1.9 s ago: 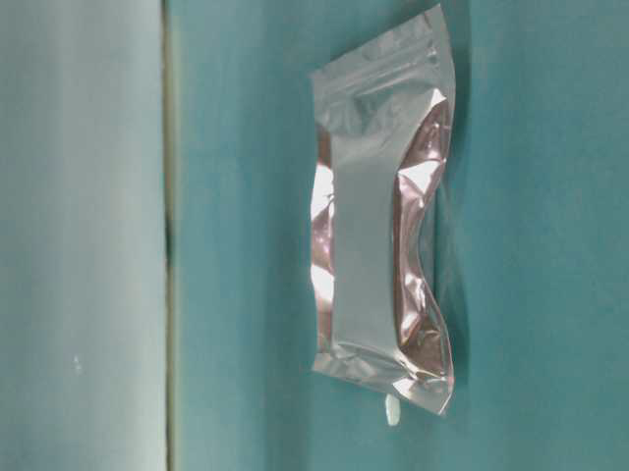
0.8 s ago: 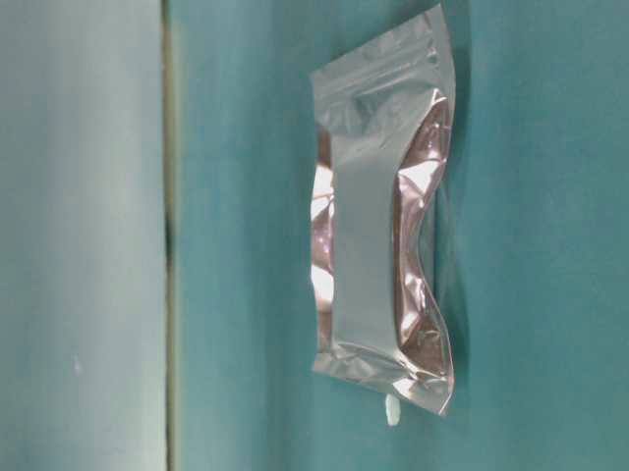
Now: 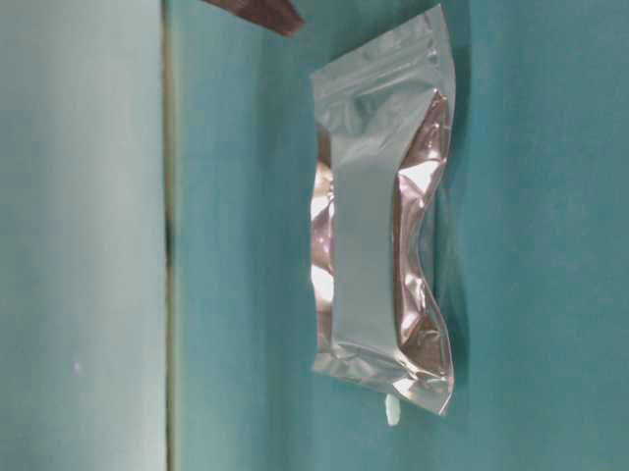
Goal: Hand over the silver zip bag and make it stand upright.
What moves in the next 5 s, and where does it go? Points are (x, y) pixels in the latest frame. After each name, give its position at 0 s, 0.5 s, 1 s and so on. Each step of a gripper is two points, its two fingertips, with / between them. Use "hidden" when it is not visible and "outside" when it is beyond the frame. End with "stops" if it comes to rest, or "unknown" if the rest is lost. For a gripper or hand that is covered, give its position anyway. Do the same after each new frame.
silver zip bag: (379, 216) (379, 216) (379, 218) (376, 230) (340, 226) (215, 186) (140, 185) (142, 197) (181, 210) (193, 218) (191, 224)
left gripper: (297, 28)/(339, 0) (337, 109)/(385, 51) (353, 146)/(385, 77) (367, 137)/(377, 110) (323, 134)/(320, 125) (133, 141)/(129, 134) (35, 171)/(34, 167) (33, 193)/(29, 192) (86, 208)/(81, 207) (108, 218)/(103, 217) (111, 223)/(106, 222)

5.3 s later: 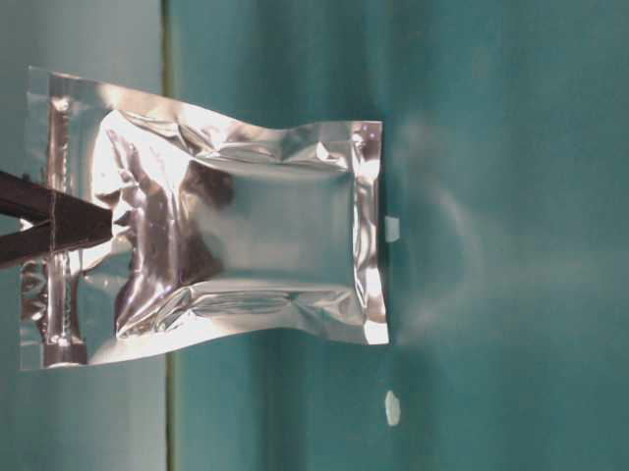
left gripper: (113, 225)/(108, 224) (119, 220)/(113, 219) (124, 216)/(119, 215) (130, 211)/(124, 211) (130, 211)/(124, 211) (130, 211)/(125, 211) (131, 211)/(125, 211) (131, 211)/(125, 211) (132, 213)/(125, 213) (154, 216)/(121, 218) (180, 211)/(105, 219)
right gripper: outside outside outside (266, 373)/(236, 361) (297, 317)/(258, 314) (328, 260)/(280, 268) (343, 229)/(297, 241) (336, 231)/(305, 241) (332, 233)/(311, 242) stops

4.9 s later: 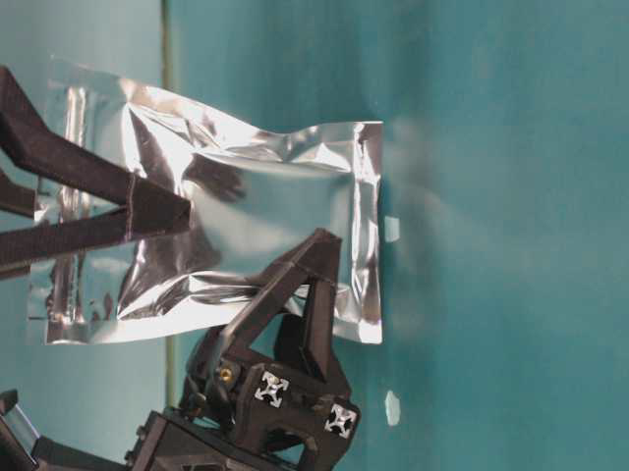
silver zip bag: (195, 214) (194, 216) (194, 217) (194, 220) (196, 224) (199, 228) stops
left gripper: (191, 215)/(113, 222) (157, 203)/(86, 213) outside outside outside outside outside outside outside outside outside
right gripper: (329, 233)/(311, 241) (329, 234)/(311, 243) (330, 236)/(312, 245) (331, 237)/(312, 246) (333, 240)/(314, 249) (336, 243)/(316, 251) stops

